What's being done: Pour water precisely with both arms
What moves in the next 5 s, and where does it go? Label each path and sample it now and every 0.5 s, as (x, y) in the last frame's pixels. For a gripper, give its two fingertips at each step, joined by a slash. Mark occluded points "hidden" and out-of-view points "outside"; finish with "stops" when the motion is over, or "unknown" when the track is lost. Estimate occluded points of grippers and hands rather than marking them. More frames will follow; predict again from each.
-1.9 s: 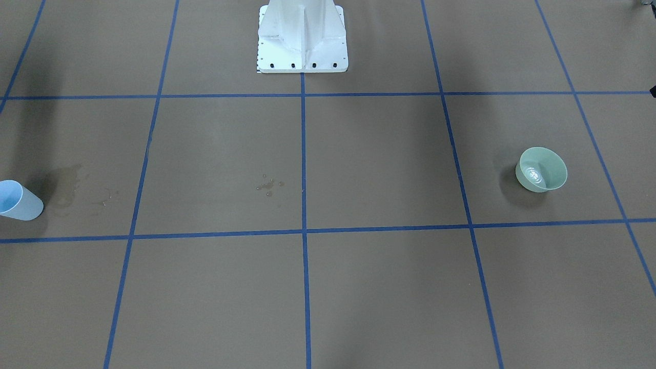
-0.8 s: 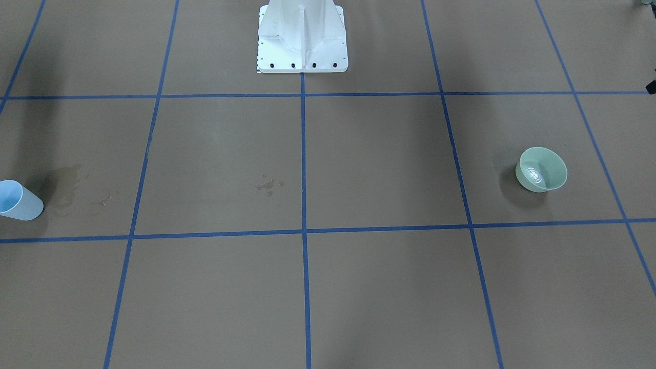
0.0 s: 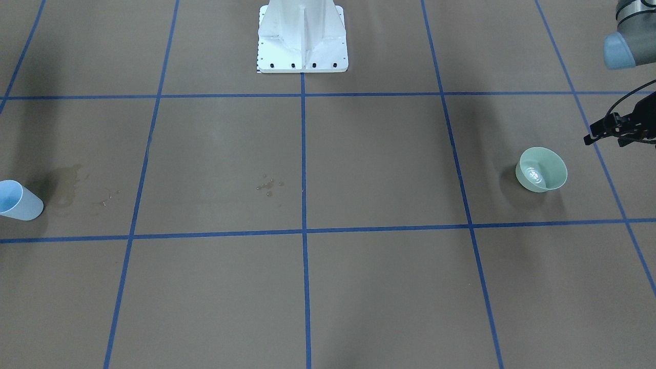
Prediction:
pale green bowl: (541, 169) (541, 169) (541, 169) (506, 167) (436, 164) (366, 161) (334, 165) (317, 173) (305, 179) stops
robot's left gripper: (619, 144)/(587, 141) (602, 157)/(571, 154) (583, 171)/(554, 168) (560, 172)/(546, 171) (526, 162)/(525, 162) (400, 154)/(399, 154) (333, 166)/(332, 166) (325, 170)/(324, 171) (325, 172)/(323, 172) (328, 166)/(308, 170) (330, 162)/(304, 166)

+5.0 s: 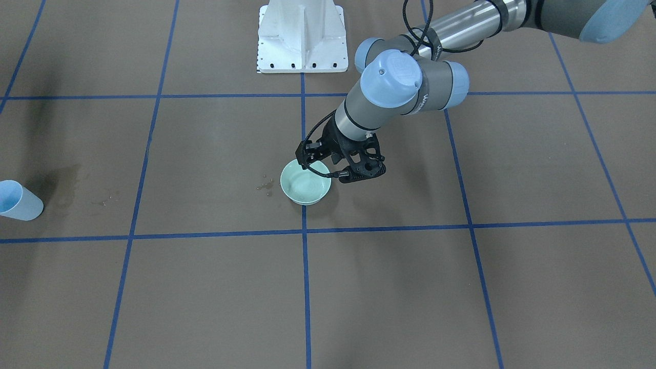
robot's left gripper: (330, 162)/(304, 166) (342, 158)/(310, 162) stops
robot's right gripper: outside (2, 140)/outside outside outside (11, 168)/outside (26, 172)/outside (33, 176)/outside (36, 180)/outside (39, 186)/(1, 208) (39, 192)/(1, 214) (40, 200)/(10, 217)

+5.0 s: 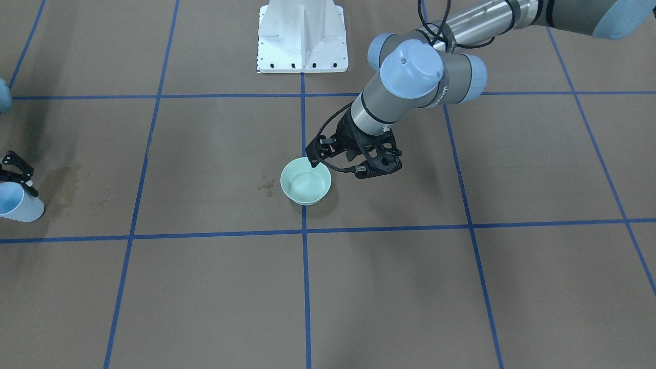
light blue cup: (17, 202) (43, 208) (74, 213) (179, 196) (273, 181) (274, 178) (276, 174) stops
robot's left gripper: (346, 158)/(313, 163) (347, 159)/(313, 163) (367, 159)/(334, 164) (450, 165)/(419, 167) (486, 170)/(456, 172) stops
robot's right gripper: (40, 200)/(10, 217) (54, 209)/(27, 226) (127, 212)/(99, 229) (235, 200)/(209, 217) (284, 176)/(260, 191) (275, 169)/(260, 187) (284, 168)/(280, 187) (287, 170)/(292, 190) (282, 171)/(291, 191) (274, 166)/(287, 185) (279, 164)/(293, 182)

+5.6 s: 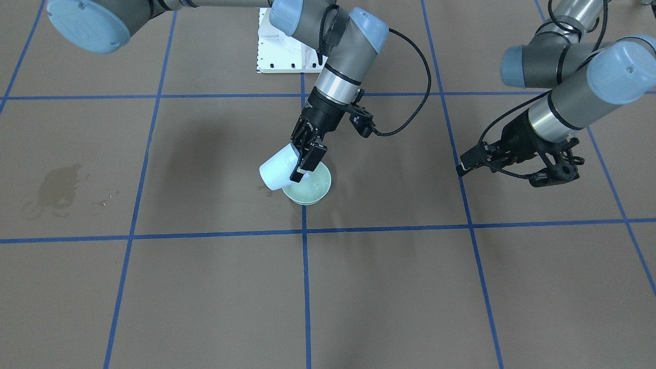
light blue cup: (281, 167) (218, 170) (155, 173) (92, 176) (57, 180) (31, 184) (24, 189) stops
robot's right gripper: (289, 164)/(294, 181) (244, 166)/(236, 183) (191, 175)/(168, 192) (119, 178)/(87, 192) (64, 173)/(31, 182) (48, 189)/(19, 193) (42, 194)/(14, 198) (40, 195)/(12, 199) (42, 193)/(2, 197) (43, 190)/(3, 196) (30, 184)/outside

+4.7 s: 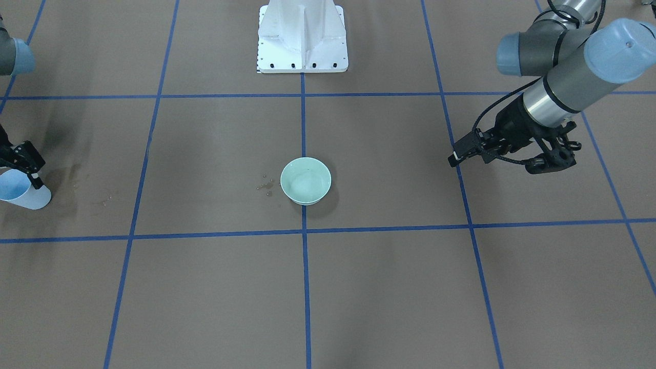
pale green bowl: (305, 180) (305, 180) (305, 180) (305, 180) (305, 181) (305, 181) (347, 175) (429, 166) (536, 155) (549, 157) (556, 160)
robot's left gripper: (482, 161)/(451, 163) (474, 162)/(443, 165) (399, 166)/(366, 171) (351, 177)/(317, 181) (340, 176)/(312, 180) (328, 179)/(323, 180) (370, 174)/(369, 174) (490, 158)/(489, 158) (555, 159)/(555, 158) (575, 160)/(574, 160) (581, 160)/(569, 158)
robot's right gripper: (42, 188)/(2, 194) (18, 182)/outside outside outside stops

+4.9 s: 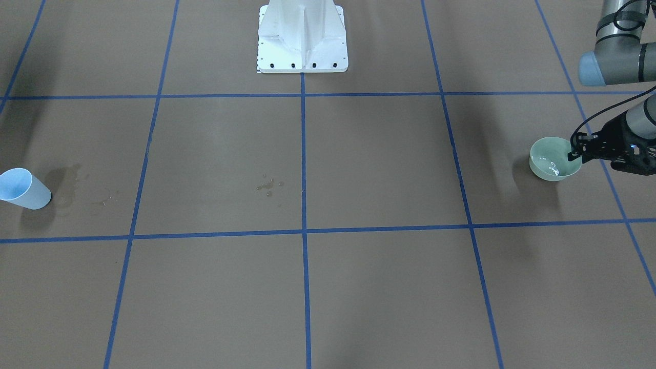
robot's left gripper: (579, 161)/(570, 159) (611, 156)/(588, 150) outside/(646, 143) outside outside outside stops

